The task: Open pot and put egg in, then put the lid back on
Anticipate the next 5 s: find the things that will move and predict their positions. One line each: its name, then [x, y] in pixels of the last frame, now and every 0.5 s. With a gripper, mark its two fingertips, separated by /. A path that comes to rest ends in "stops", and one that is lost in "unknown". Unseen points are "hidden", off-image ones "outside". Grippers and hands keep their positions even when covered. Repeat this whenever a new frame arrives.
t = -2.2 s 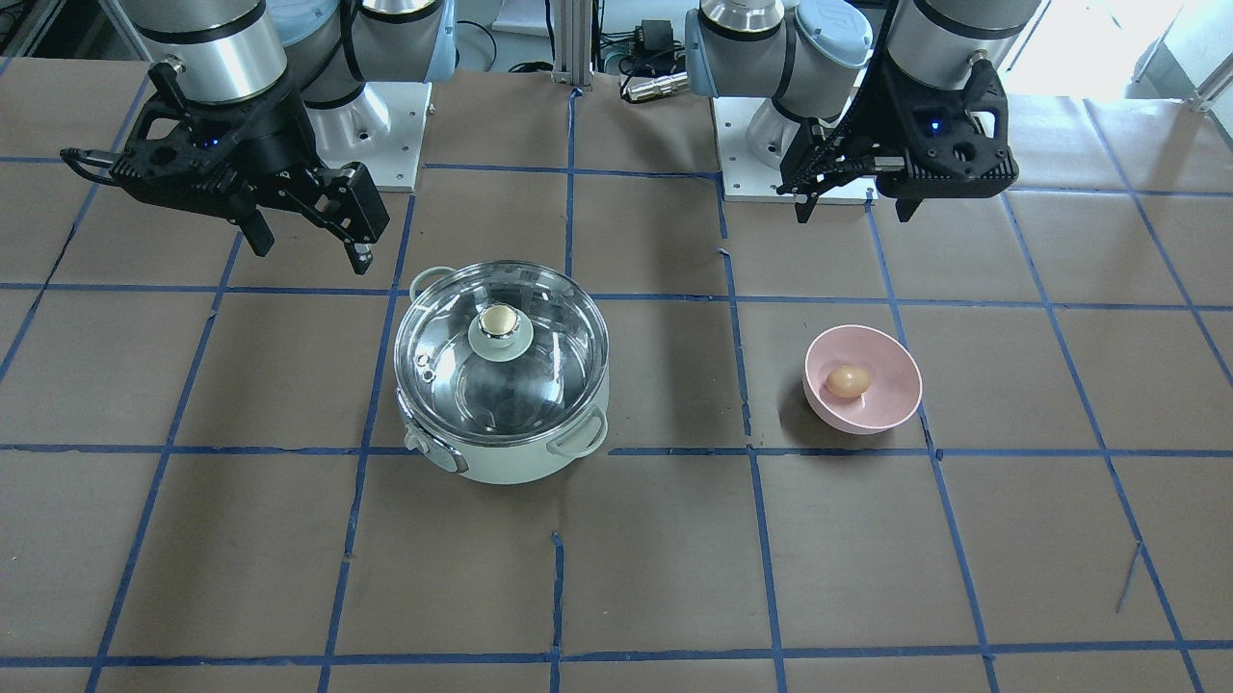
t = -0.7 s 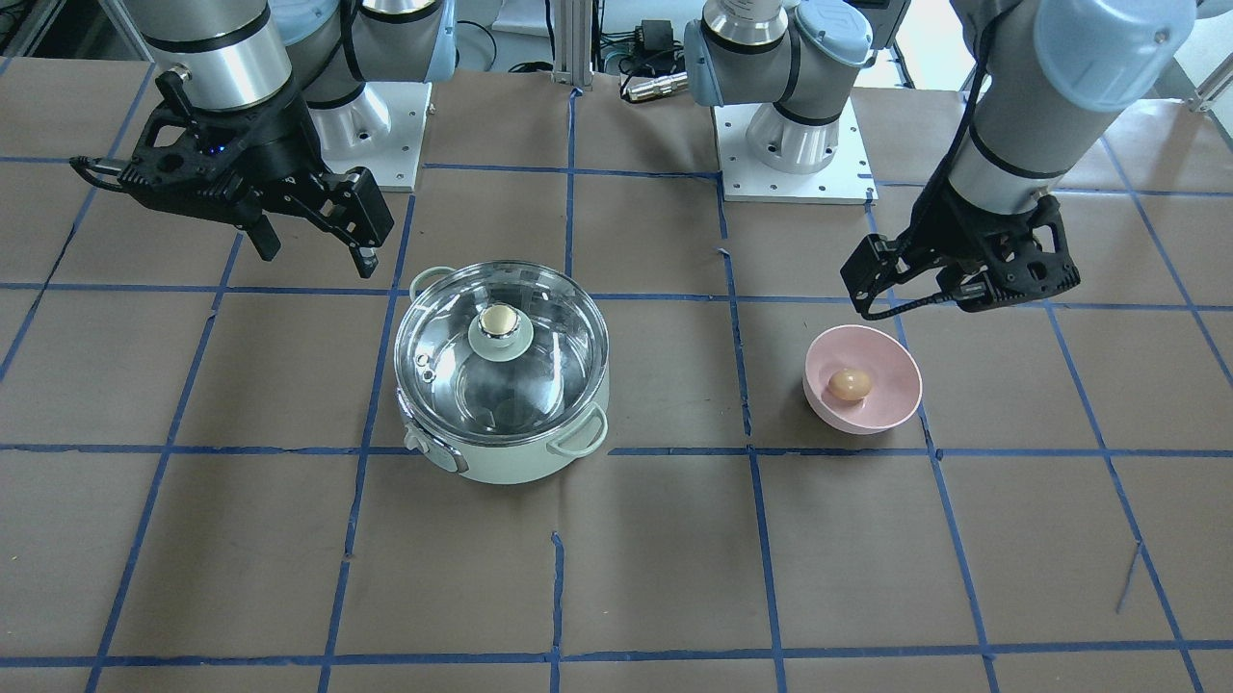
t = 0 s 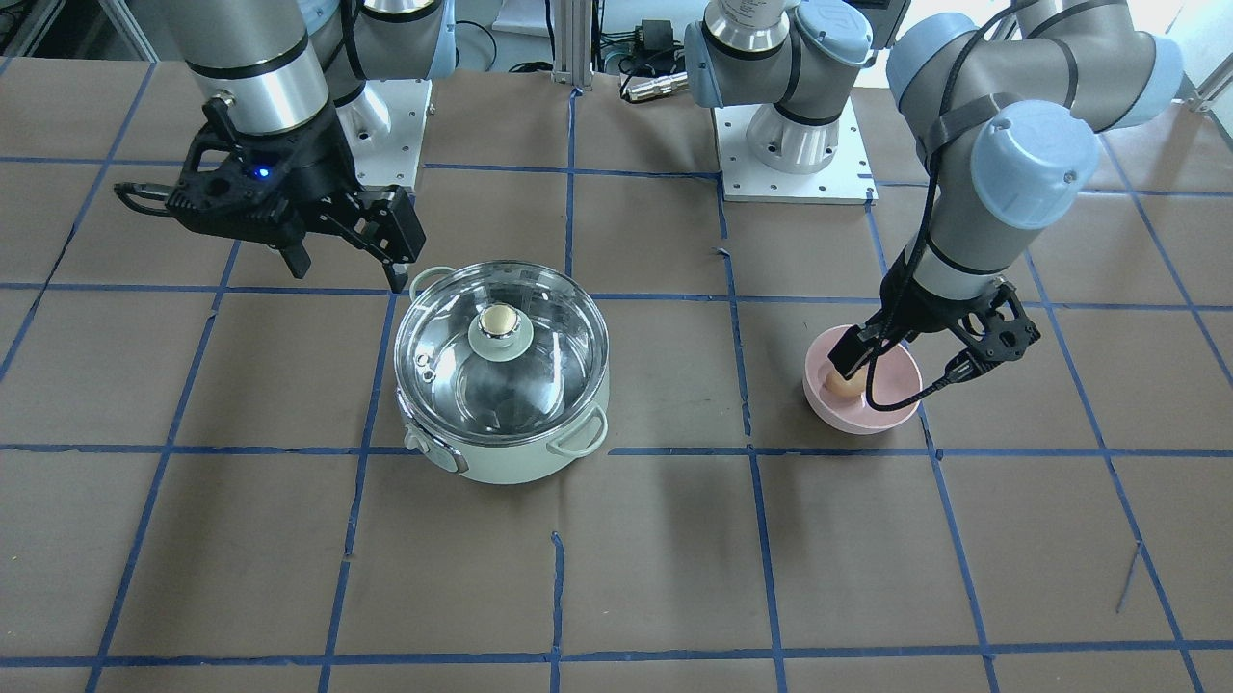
glass pot lid: [501, 348] [501, 348] [501, 348] [501, 348] [503, 349] [503, 350] [477, 353] [450, 355] [405, 354] [316, 347] [267, 344]
robot's left gripper: [904, 337]/[846, 371] [901, 356]/[863, 399] [879, 347]/[856, 398] [878, 352]/[863, 405] [871, 353]/[864, 408] [863, 360]/[857, 413] [854, 356]/[847, 409] [855, 360]/[848, 412] [852, 365]/[847, 409] [848, 374]/[845, 402] [848, 376]/[845, 403]
robot's right gripper: [402, 289]/[313, 276] [493, 315]/[407, 309] [521, 325]/[442, 318] [548, 328]/[472, 323] [547, 334]/[476, 330] [534, 337]/[485, 334] [528, 338]/[486, 336] [493, 343]/[448, 339] [432, 338]/[383, 331] [326, 329]/[275, 322] [289, 330]/[236, 323]

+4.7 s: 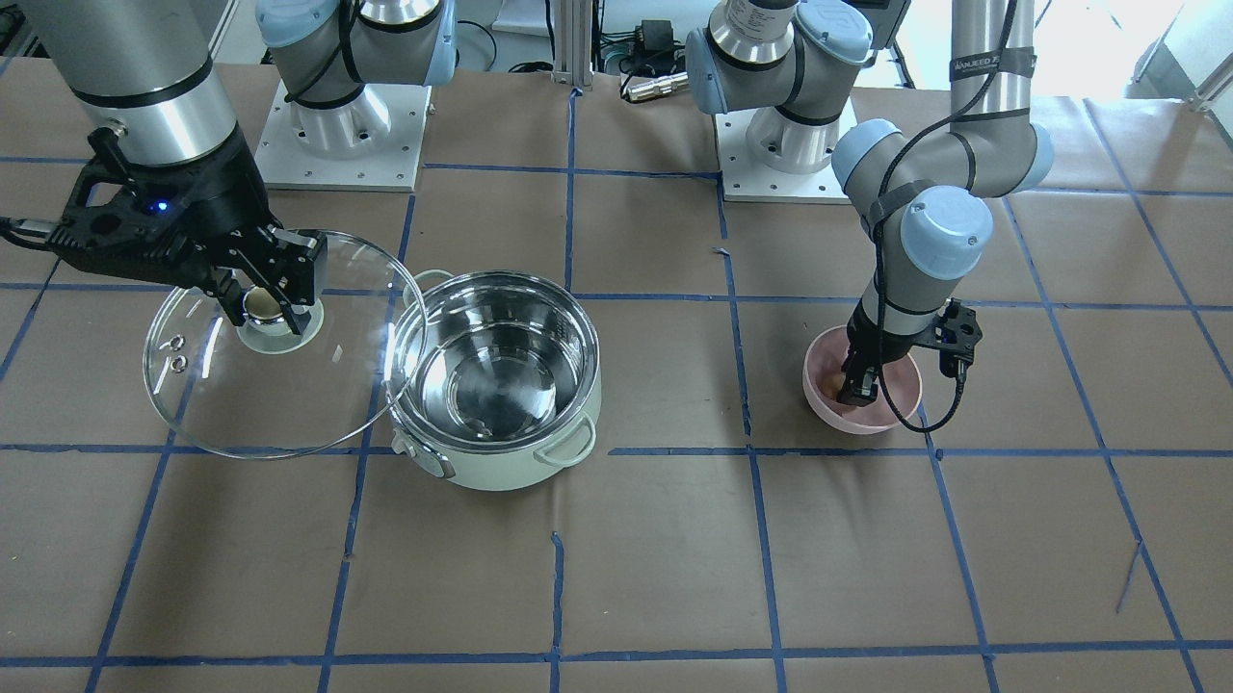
glass pot lid: [285, 345] [258, 344] [231, 343] [227, 335] [229, 325] [230, 323] [231, 323] [232, 323] [234, 321] [238, 321] [273, 326]
brown egg: [844, 385] [858, 389] [872, 394] [802, 387] [712, 378] [637, 386] [564, 396] [515, 404] [504, 410] [500, 424] [497, 433]
robot's left gripper: [848, 375]/[844, 402] [853, 379]/[849, 406] [878, 384]/[874, 413] [847, 377]/[840, 408] [725, 364]/[716, 394] [626, 360]/[617, 389] [549, 371]/[542, 400] [522, 388]/[514, 418] [510, 392]/[501, 421] [513, 382]/[498, 422] [651, 351]/[634, 393]
robot's right gripper: [307, 329]/[255, 322] [280, 330]/[227, 323] [247, 329]/[193, 323] [245, 318]/[192, 312] [247, 312]/[194, 305] [248, 310]/[196, 304] [249, 310]/[196, 305] [251, 310]/[198, 305] [253, 310]/[201, 305] [255, 310]/[202, 305] [275, 308]/[223, 304]

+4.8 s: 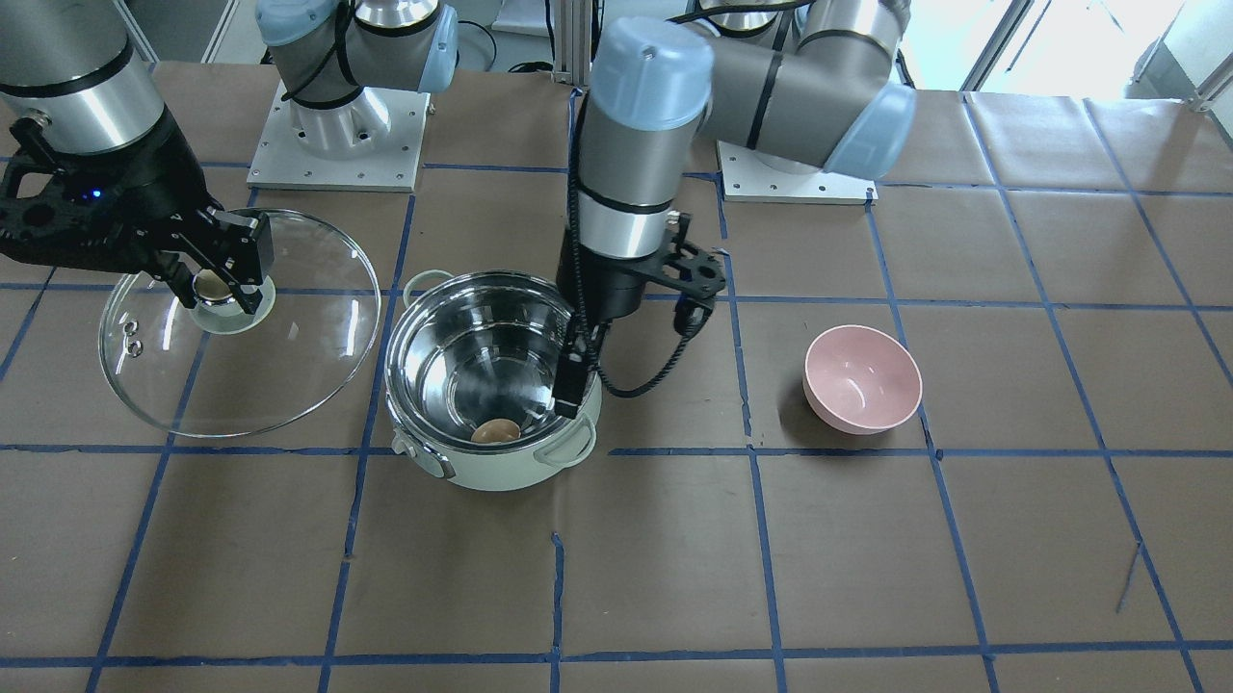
glass pot lid: [241, 321] [324, 334] [408, 347] [476, 358] [500, 365] [502, 366] [500, 366] [499, 365] stops
robot's left gripper: [581, 374]/[565, 415] [752, 288]/[724, 326] [848, 208]/[792, 238] [904, 174]/[832, 192] [917, 180]/[836, 193] [920, 193]/[829, 199] [918, 224]/[823, 226] [898, 232]/[803, 232] stops
robot's right gripper: [260, 309]/[208, 304] [310, 307]/[259, 302] [404, 322]/[356, 315] [506, 353]/[462, 346] [523, 361]/[480, 356] [520, 362]/[477, 356] [518, 363]/[476, 357] [517, 363]/[474, 358] [512, 358]/[470, 354] [512, 353]/[471, 348] [511, 348]/[470, 343]

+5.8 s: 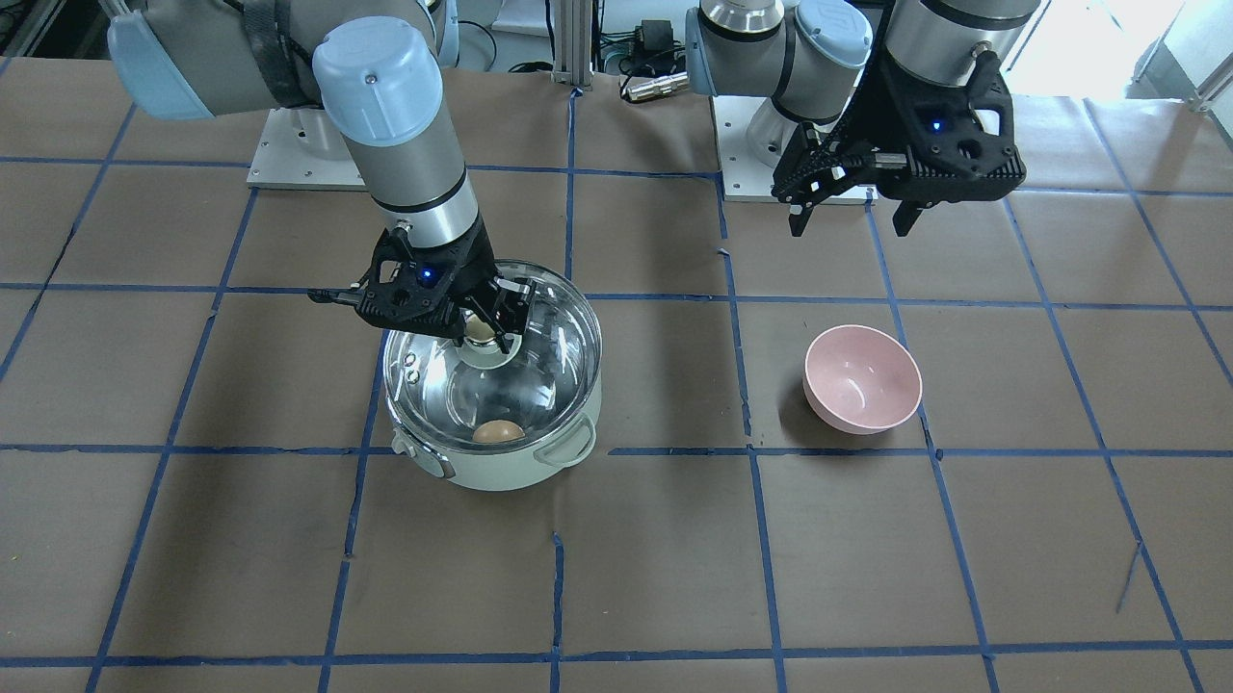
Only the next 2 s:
robot's right gripper: [510, 346]/[469, 340] [510, 343]/[469, 337] [508, 344]/[466, 337] [515, 345]/[450, 335] [463, 349]/[380, 334]

